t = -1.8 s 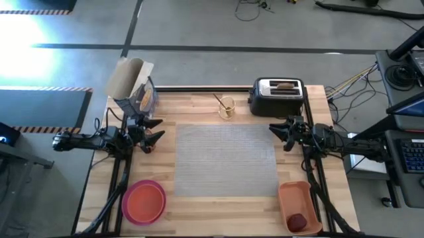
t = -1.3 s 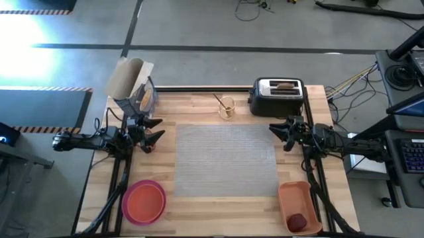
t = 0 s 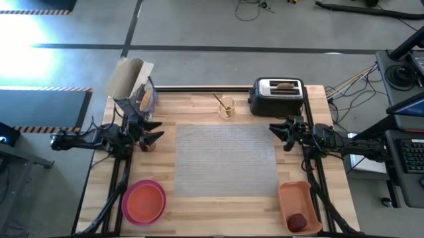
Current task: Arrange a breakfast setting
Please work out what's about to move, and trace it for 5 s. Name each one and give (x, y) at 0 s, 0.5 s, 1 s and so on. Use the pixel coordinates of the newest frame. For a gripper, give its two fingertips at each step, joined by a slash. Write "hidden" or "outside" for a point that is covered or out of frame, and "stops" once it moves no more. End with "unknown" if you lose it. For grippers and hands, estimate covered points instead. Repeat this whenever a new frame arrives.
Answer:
red bowl: (145, 203) (145, 203) (145, 203) (145, 203) (145, 203) (145, 203) (145, 203) (151, 198) (160, 189) (170, 180) (195, 165)
robot's left gripper: (162, 124)/(164, 132) (164, 138)/(168, 145) (167, 156)/(171, 163) (163, 180)/(168, 188) (153, 199)/(159, 209) (155, 209)/(160, 221) (154, 202)/(159, 215) (155, 206)/(156, 208) (159, 214)/(159, 214) (177, 196)/(177, 196) (197, 182)/(197, 182)

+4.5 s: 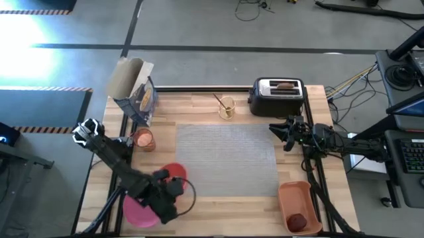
red bowl: (170, 180) (195, 165) (207, 161) (207, 153) stops
pink plate: (145, 204) (145, 204) (145, 204) (145, 204) (145, 204) (145, 204) (145, 204) (145, 204) (145, 204) (147, 203) (154, 202)
robot's left gripper: (177, 196)/(177, 196) (197, 182)/(197, 182) (203, 176)/(203, 176) (205, 169)/(205, 169) (206, 167)/(205, 173) (188, 178)/(187, 188) (166, 201)/(168, 211) (161, 208)/(165, 219) (161, 209)/(165, 220) (160, 214)/(161, 217) (160, 220)/(160, 221)

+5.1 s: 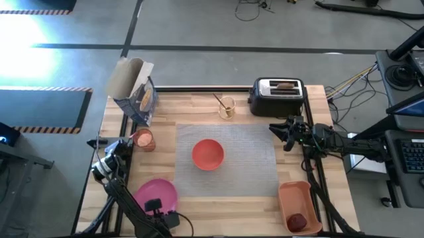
pink plate: (155, 202) (173, 205) (201, 203) (224, 192) (242, 175) (248, 158) (248, 153) (244, 151) stops
robot's left gripper: (160, 222)/(160, 222) (172, 226)/(172, 226) (191, 225)/(191, 225) (214, 216)/(214, 216) (231, 190)/(231, 191) (239, 173)/(239, 173) (243, 167)/(243, 167) (241, 168)/(241, 173) (233, 173)/(232, 180) (208, 168)/(208, 176) (180, 163)/(182, 171)

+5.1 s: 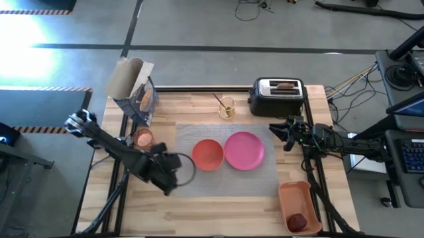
translucent orange cup: (144, 140) (144, 140) (144, 140) (144, 140) (145, 138) (146, 138) (146, 138) (146, 138) (146, 138) (159, 133) (171, 129)
robot's left gripper: (175, 161)/(177, 169) (154, 149)/(160, 156) (146, 144)/(153, 152) (146, 144)/(150, 149) (145, 143)/(148, 145) (151, 144)/(152, 144) (151, 144)/(152, 144) (150, 143)/(152, 146) (150, 144)/(151, 145) (153, 145)/(153, 145) (169, 137)/(169, 137)

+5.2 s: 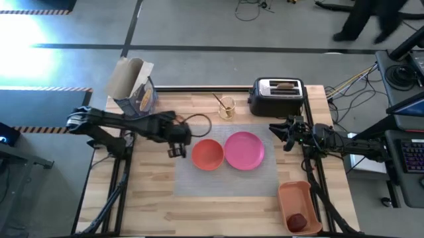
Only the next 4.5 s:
translucent orange cup: (176, 127) (201, 126) (213, 128) stops
robot's left gripper: (179, 134)/(179, 134) (201, 133)/(201, 133) (209, 137)/(209, 137) (209, 135)/(209, 136) (207, 134)/(207, 135) (207, 134)/(206, 135) (207, 132)/(207, 133) (208, 131)/(207, 134) (207, 132)/(206, 137) (193, 133)/(194, 141)

